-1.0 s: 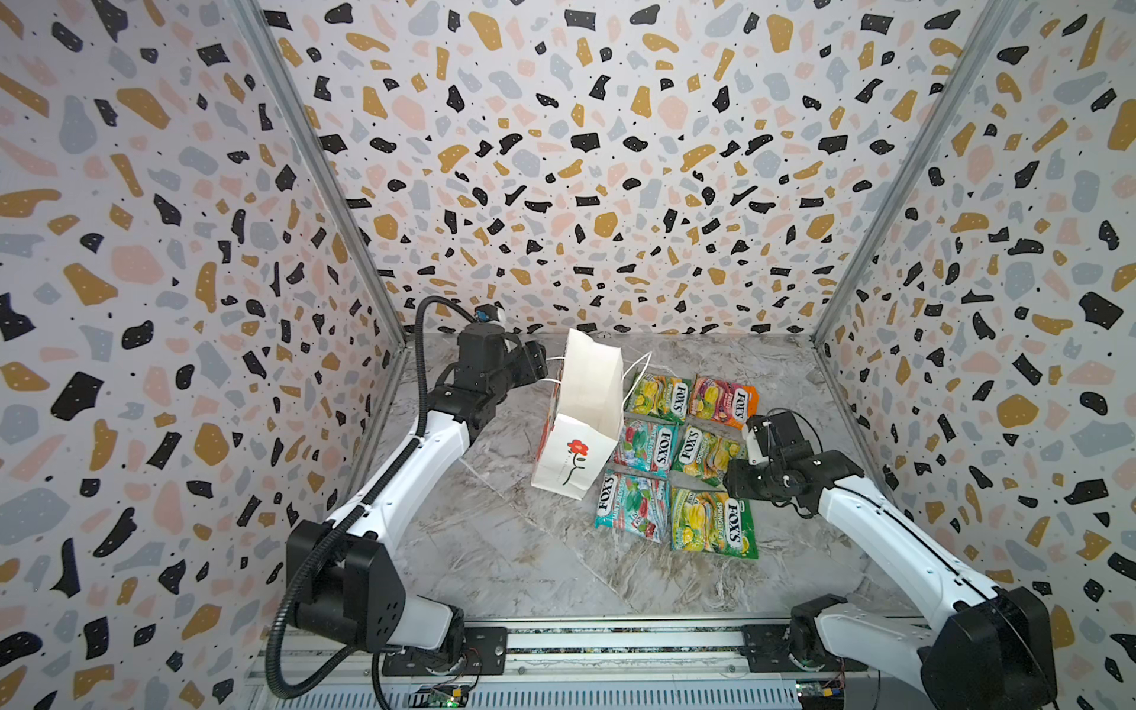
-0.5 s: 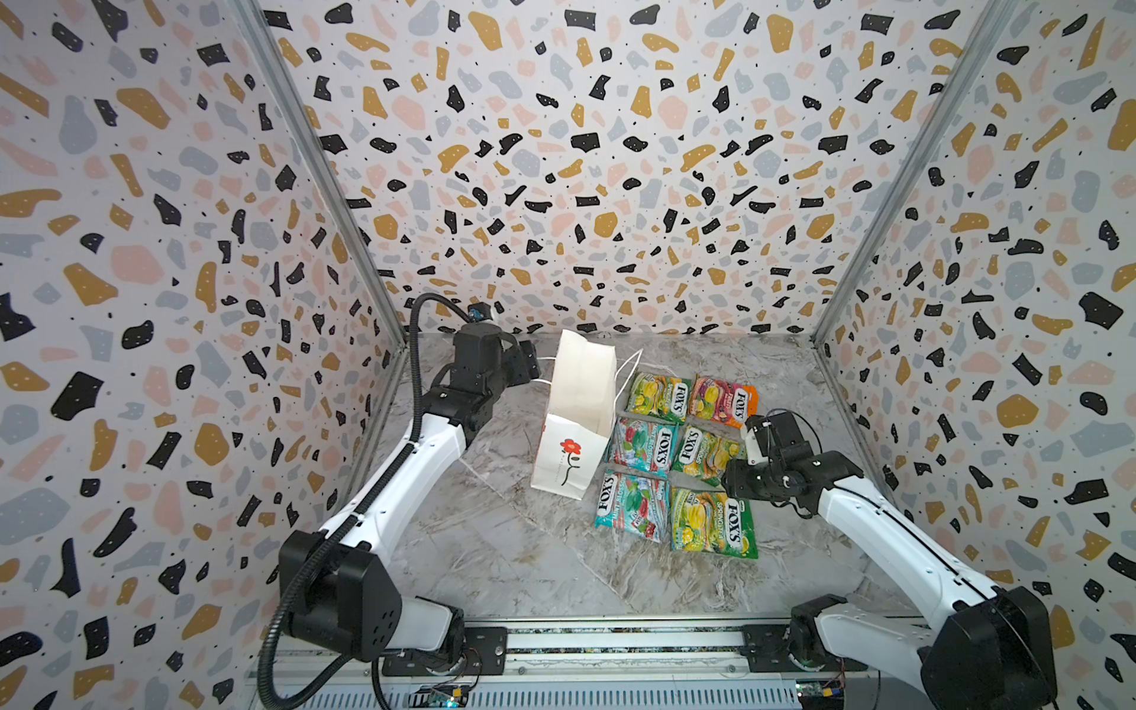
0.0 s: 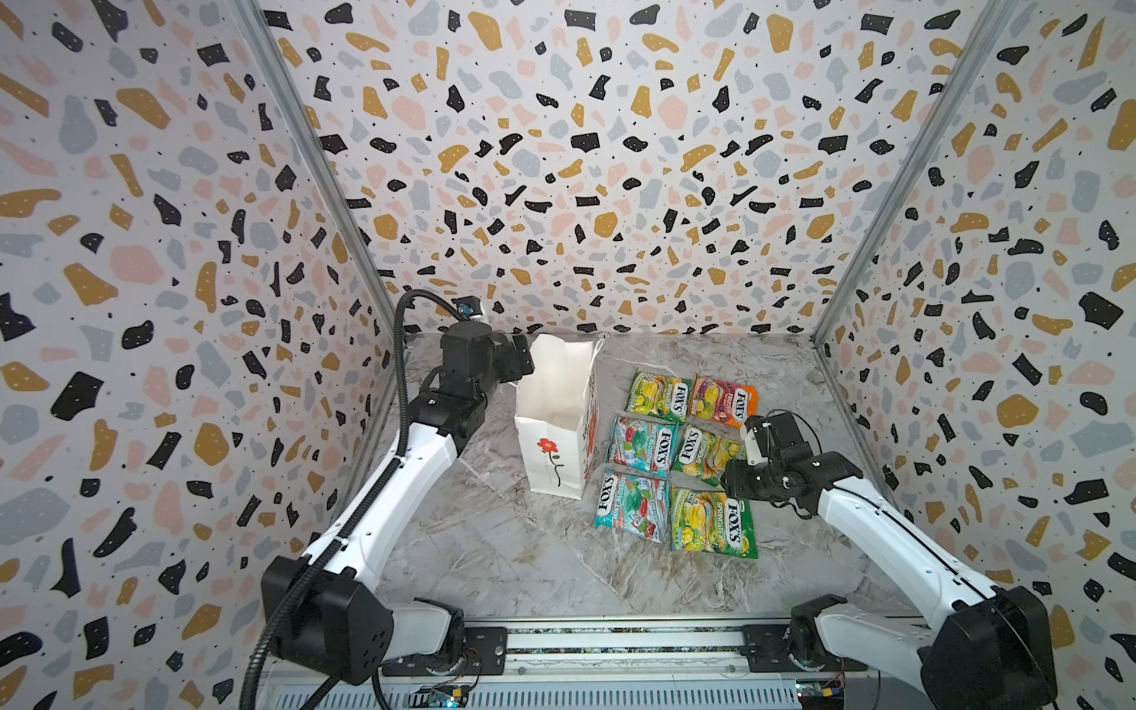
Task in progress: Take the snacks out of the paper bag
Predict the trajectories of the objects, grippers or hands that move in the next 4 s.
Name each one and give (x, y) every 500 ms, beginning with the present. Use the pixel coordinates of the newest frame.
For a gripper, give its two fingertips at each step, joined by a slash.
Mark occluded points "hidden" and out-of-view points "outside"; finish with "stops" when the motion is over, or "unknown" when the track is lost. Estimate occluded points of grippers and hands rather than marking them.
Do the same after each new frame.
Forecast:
left gripper: (524, 334)/(518, 351) (525, 334)/(506, 345) (489, 368)/(458, 374) (473, 395)/(438, 398) (475, 413)/(439, 417) (476, 429)/(435, 434) (475, 436)/(423, 446) stops
right gripper: (719, 485)/(730, 467) (719, 477)/(730, 459) (735, 449)/(755, 437) (746, 433)/(775, 428) (754, 428)/(789, 428) (758, 425)/(799, 431) (759, 434)/(806, 440) stops

